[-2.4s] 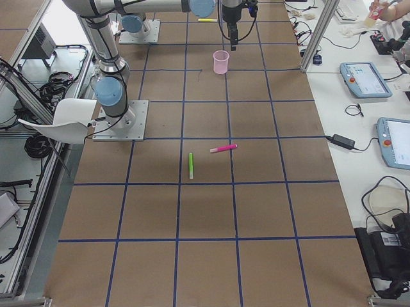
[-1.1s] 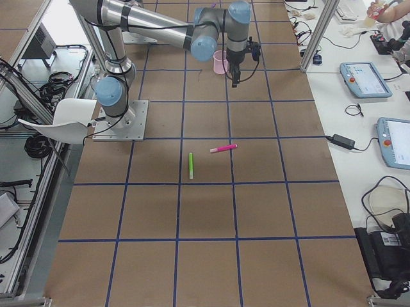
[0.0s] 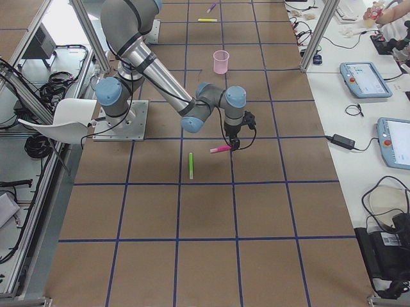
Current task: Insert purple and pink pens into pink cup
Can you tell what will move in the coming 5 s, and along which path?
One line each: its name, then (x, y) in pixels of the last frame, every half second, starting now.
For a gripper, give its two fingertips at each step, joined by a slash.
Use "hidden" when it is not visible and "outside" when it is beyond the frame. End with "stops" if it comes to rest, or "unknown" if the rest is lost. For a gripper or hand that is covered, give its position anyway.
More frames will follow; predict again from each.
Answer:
pink pen: (224, 148) (226, 146) (229, 145) (232, 131) (238, 87) (240, 59) (237, 54) (234, 48) (231, 48) (227, 53) (223, 59)
black robot gripper: (234, 150)/(234, 145) (236, 147)/(236, 143) (239, 145)/(239, 141) (242, 130)/(241, 127) (246, 85)/(245, 83) (247, 56)/(246, 54) (243, 51)/(243, 49) (240, 46)/(239, 44) (236, 45)/(235, 44) (237, 50)/(236, 47) (241, 52)/(240, 49)

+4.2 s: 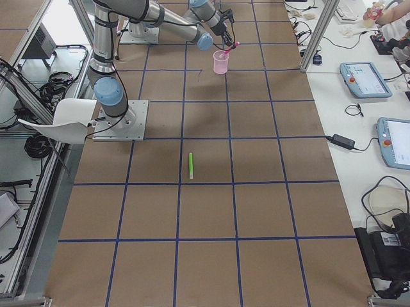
pink pen: (229, 50) (226, 55) (222, 60) stops
black robot gripper: (234, 48)/(234, 46) (239, 51)/(238, 48) (243, 55)/(242, 52) (247, 74)/(247, 70) (239, 71)/(239, 68) (231, 68)/(231, 65) (223, 65)/(223, 62) (220, 66)/(220, 63) stops

